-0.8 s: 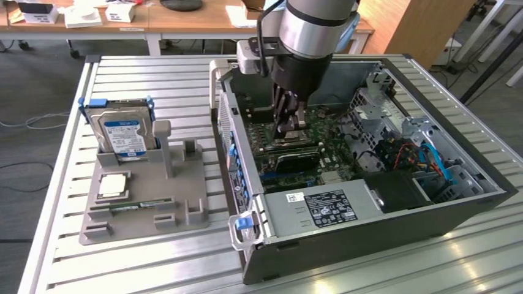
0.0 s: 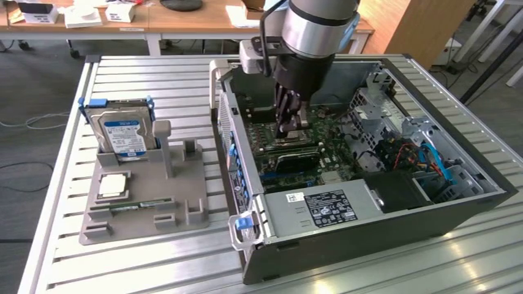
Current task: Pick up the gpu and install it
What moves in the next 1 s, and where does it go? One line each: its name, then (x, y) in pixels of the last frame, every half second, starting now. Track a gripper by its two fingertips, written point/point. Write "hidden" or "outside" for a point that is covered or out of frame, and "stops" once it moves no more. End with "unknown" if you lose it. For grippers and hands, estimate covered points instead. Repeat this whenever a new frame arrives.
metal CPU socket cover: (302, 119) (309, 118) (317, 117)
gripper: (279, 136)/(279, 136) (286, 136)/(286, 136) (293, 135)/(293, 135)

